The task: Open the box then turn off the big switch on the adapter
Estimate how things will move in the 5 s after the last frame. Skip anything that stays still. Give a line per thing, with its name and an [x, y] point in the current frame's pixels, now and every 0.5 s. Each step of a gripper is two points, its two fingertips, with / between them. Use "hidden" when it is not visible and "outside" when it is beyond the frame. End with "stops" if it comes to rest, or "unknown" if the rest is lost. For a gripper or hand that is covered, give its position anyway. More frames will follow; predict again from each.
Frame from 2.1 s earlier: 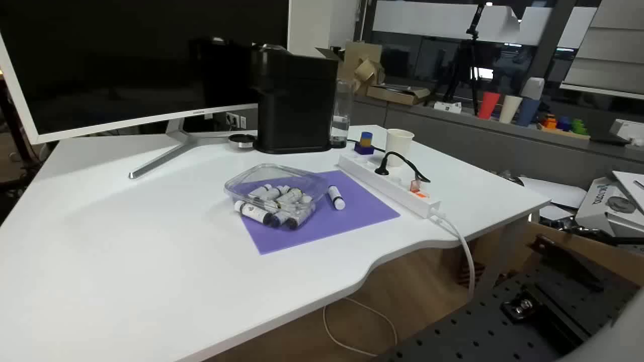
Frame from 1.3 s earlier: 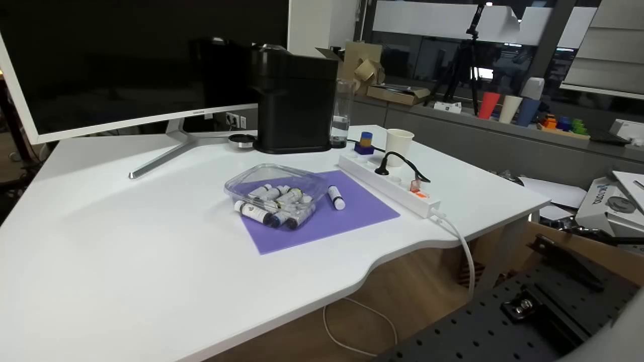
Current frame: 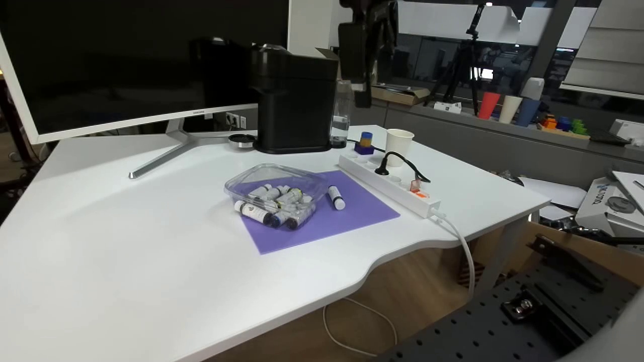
gripper: [381, 81]/[363, 104] [375, 77]/[360, 103] [350, 100]/[338, 134] [334, 135]/[322, 169] [328, 149]/[317, 184] [323, 169]/[315, 205] [317, 176]/[310, 212] [312, 180]/[306, 215] [307, 179]/[301, 214] [298, 170]/[291, 206] [296, 165]/[289, 201]

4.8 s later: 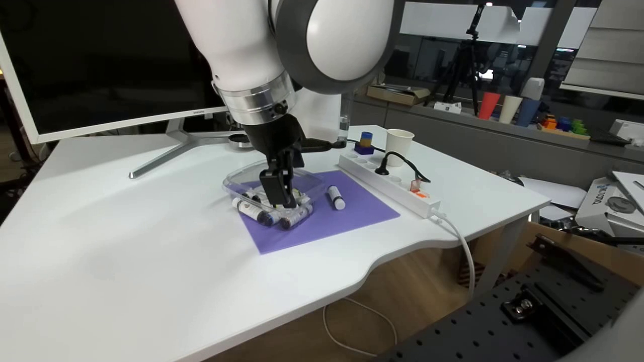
clear plastic box lid: [275, 180] [274, 172] [274, 160] [285, 163] [300, 171] [315, 178] stops
gripper: [296, 167]/[289, 203] [299, 161]/[291, 197] [301, 144]/[291, 180] [309, 116]/[296, 151] [327, 88]/[310, 121] [355, 77]/[333, 107] [396, 99]/[374, 119] [467, 75]/[455, 85] [449, 85]/[445, 89] [423, 117]/[423, 117] [420, 122]/[420, 122]

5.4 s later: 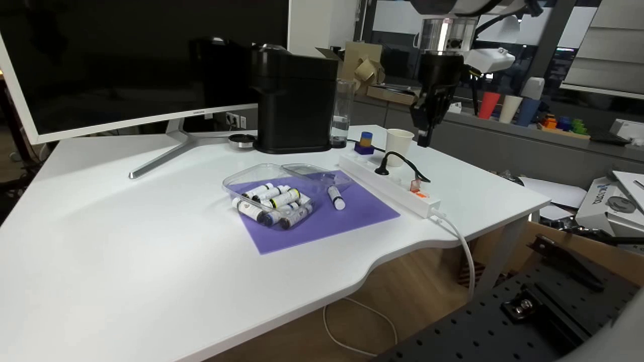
gripper: [423, 145]/[422, 145] [427, 162]/[427, 162] [421, 172]/[421, 172] [416, 175]/[416, 175] [422, 181]/[422, 181] [427, 182]/[426, 182] [427, 185]/[427, 185] [422, 189]/[422, 189] [415, 190]/[415, 190] stops

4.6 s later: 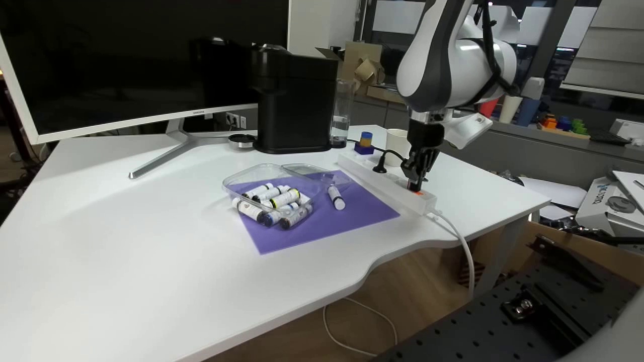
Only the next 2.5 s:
gripper: [414, 188]/[414, 188] [415, 189]/[414, 189] [416, 193]/[416, 193] [416, 192]/[416, 192] [410, 168]/[409, 168] [423, 117]/[412, 125]

